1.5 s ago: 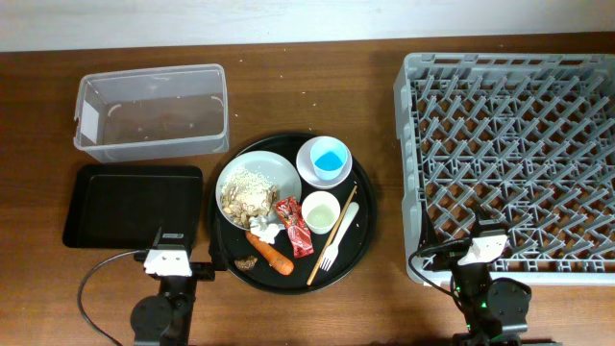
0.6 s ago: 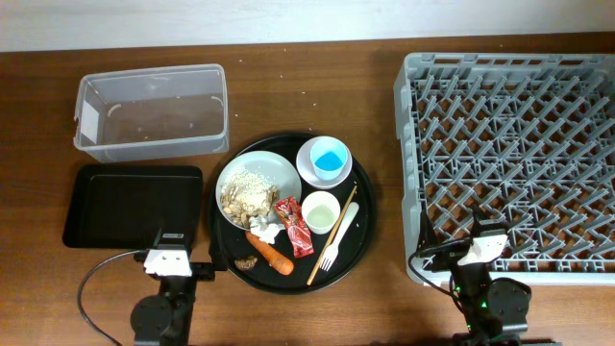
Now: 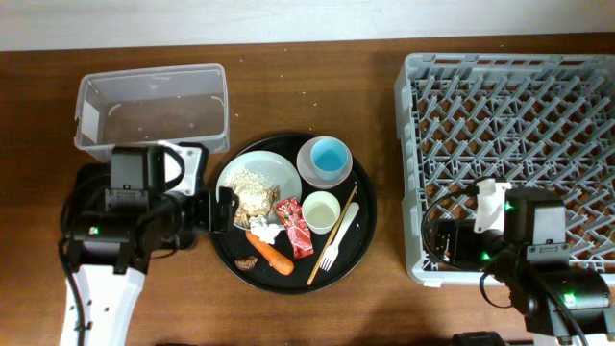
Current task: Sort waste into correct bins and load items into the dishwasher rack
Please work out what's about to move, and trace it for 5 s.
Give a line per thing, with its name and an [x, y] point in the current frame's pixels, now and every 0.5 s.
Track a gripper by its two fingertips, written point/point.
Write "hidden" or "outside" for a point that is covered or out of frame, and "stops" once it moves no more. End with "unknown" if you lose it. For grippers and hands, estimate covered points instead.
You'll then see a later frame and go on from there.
white cup: [320, 211] [338, 208] [357, 204] [360, 200] [495, 187] [576, 223] [574, 224] [573, 225] hidden [573, 225] [573, 225]
blue cup: [329, 158] [329, 158] [329, 158] [329, 158] [329, 158] [328, 158] [325, 160] [322, 161] [363, 170] [364, 169] [408, 177]
robot's left gripper: [184, 203]/[234, 206] [307, 208]/[310, 209] [343, 195]/[343, 195] [346, 187]/[350, 187] [195, 188]/[216, 183] [194, 190]/[216, 185] [300, 148]/[322, 154] [309, 157]/[309, 157] [355, 166]/[355, 166] [355, 165]/[355, 165] [349, 175]/[357, 175]
robot's right gripper: [425, 227]/[475, 227] [427, 233]/[478, 234] [365, 227]/[375, 199] [368, 220]/[371, 204] [560, 209]/[582, 230] [550, 173]/[578, 212] [444, 198]/[486, 207] [440, 192]/[478, 197] [386, 199]/[394, 180] [381, 203]/[390, 182] [377, 195]/[383, 182]

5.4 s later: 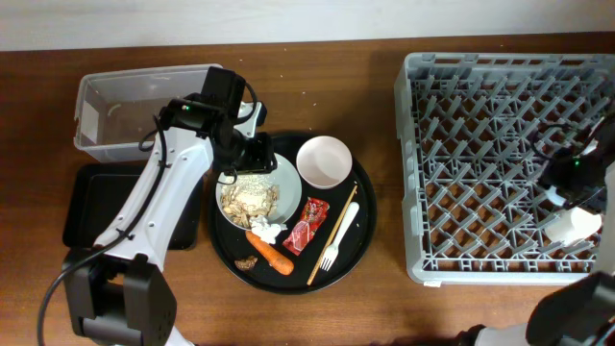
blue cup: [559, 193] [544, 193] [541, 193] [541, 193] [543, 191] hidden hidden hidden hidden hidden hidden
pink bowl: [324, 162] [324, 162] hidden hidden hidden [545, 112] stops
red wrapper: [306, 227] [306, 227] [306, 227] [306, 227] [306, 227] [306, 227] [306, 227] [306, 227] [298, 225] hidden [131, 121]
robot's left gripper: [256, 168]/[276, 166] [253, 167]/[274, 166] [208, 184]/[234, 180] [208, 183]/[234, 179] [210, 177]/[235, 173] [286, 207]/[315, 216] [304, 237]/[309, 239] [284, 192]/[304, 199] [307, 229]/[307, 229] [201, 122]/[201, 122] [200, 128]/[225, 124]
robot's right gripper: [543, 185]/[571, 199] [491, 152]/[537, 172] [343, 171]/[352, 171] [608, 74]/[609, 74] [490, 116]/[532, 109] [482, 207]/[531, 233] [471, 227]/[518, 251] stops

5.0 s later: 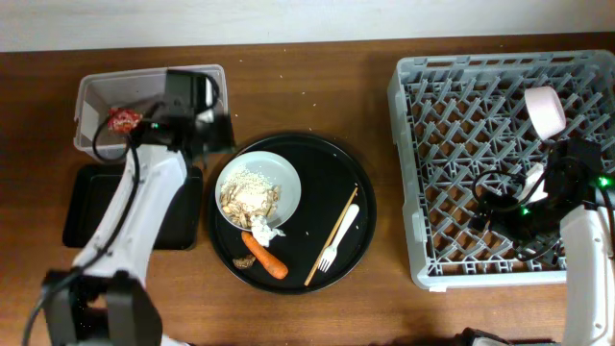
crumpled white tissue: [265, 232] [266, 234] [236, 124] hidden [194, 122] stops
grey plate: [258, 190] [258, 190] [258, 190] [258, 190] [258, 190] [250, 190] [210, 189] [169, 187] [146, 182] [152, 173] [138, 173]
rice and food scraps: [248, 197] [248, 197] [248, 197] [248, 197] [248, 197] [241, 197] [204, 196] [167, 195] [139, 196] [140, 206] [142, 209]
white plastic fork: [338, 237] [338, 237] [338, 237] [338, 237] [338, 237] [338, 236] [337, 231] [337, 226] stops
brown food lump: [244, 261] [244, 261] [244, 261] [244, 261] [244, 261] [245, 262] [248, 266] [252, 270] stops
robot's left gripper: [200, 128]/[225, 124] [252, 232]/[256, 232] [220, 133]/[220, 133] [190, 125]/[225, 118] [282, 183]/[312, 186] [295, 205]/[296, 205] [286, 200]/[286, 200] [224, 172]/[224, 172] [173, 154]/[173, 154] [162, 145]/[162, 145] [132, 152]/[132, 152]

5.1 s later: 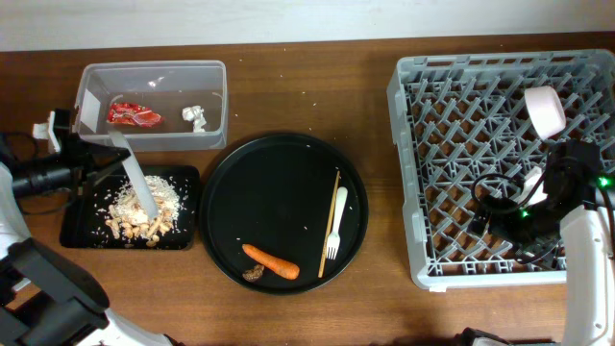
grey plate: [134, 174] [137, 171] [237, 174] [305, 199] [318, 204] [317, 204] [313, 203] [314, 202] hidden [506, 114] [496, 115]
robot's left gripper: [131, 153]/[131, 153] [131, 151]/[131, 151] [276, 172]/[276, 172] [317, 203]/[338, 211] [177, 191]/[207, 182] stops
robot's right gripper: [469, 230]/[517, 255] [469, 232]/[517, 256] [469, 233]/[516, 257] [468, 233]/[516, 257] [360, 217]/[405, 215] [343, 217]/[367, 222] [348, 217]/[354, 219] [379, 180]/[380, 180] [565, 111]/[565, 112] [526, 118]/[559, 128] [517, 108]/[518, 109]

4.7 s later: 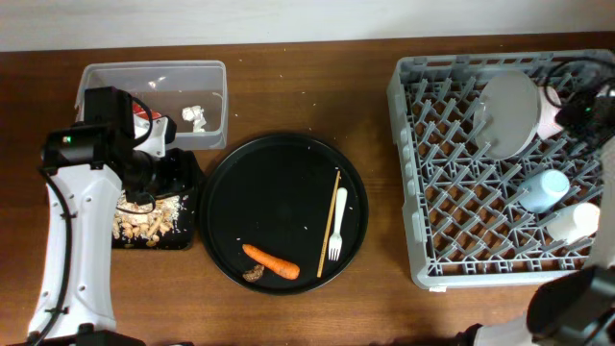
grey plate: [506, 114] [489, 116] [481, 116] stops
white plastic fork: [337, 224] [337, 224] [337, 224] [337, 224] [341, 224] hidden [429, 204] [428, 201] stops
wooden chopstick: [329, 224] [329, 224] [329, 224] [329, 224] [329, 224] [329, 224] [337, 222] [378, 214] [418, 206] [443, 201] hidden
robot's left gripper: [176, 191]/[206, 182] [175, 192]/[207, 183] [173, 193]/[207, 183] [173, 193]/[207, 183] [173, 194]/[207, 184] [173, 194]/[207, 183] [173, 194]/[207, 183] [173, 194]/[207, 183] [173, 194]/[207, 183] [173, 197]/[208, 186] [273, 280]/[312, 252]
robot's right gripper: [582, 121]/[582, 121] [490, 108]/[500, 111] [402, 184]/[422, 185] [332, 241]/[353, 242] [338, 240]/[347, 241] [430, 194]/[441, 195] [423, 193]/[447, 194] [328, 223]/[339, 224] [382, 169]/[382, 170] [429, 190]/[444, 190] [465, 190]/[496, 196]

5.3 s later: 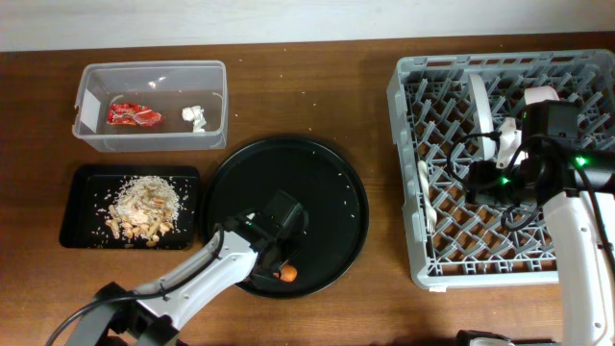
carrot: [269, 265] [237, 237] [135, 230] hidden [132, 231] stops
brown food lump: hidden [242, 267] [242, 267] [242, 267] [244, 274] [190, 204] hidden hidden hidden [134, 217] [134, 217]
robot's left gripper: [264, 274]/[290, 250] [245, 240]/[254, 233] [135, 239]/[142, 224] [187, 233]/[213, 211] [239, 277]/[254, 272] [191, 205]/[202, 198] [120, 236]/[145, 212] [180, 209]/[229, 205] [147, 241]/[205, 241] stops
robot's right gripper: [465, 190]/[495, 196] [465, 191]/[495, 197] [465, 192]/[495, 198] [465, 192]/[495, 198] [464, 192]/[495, 198] [464, 192]/[495, 198] [464, 192]/[495, 198] [438, 193]/[485, 200] [452, 223]/[506, 224] [448, 227]/[503, 224] [416, 216]/[465, 205]

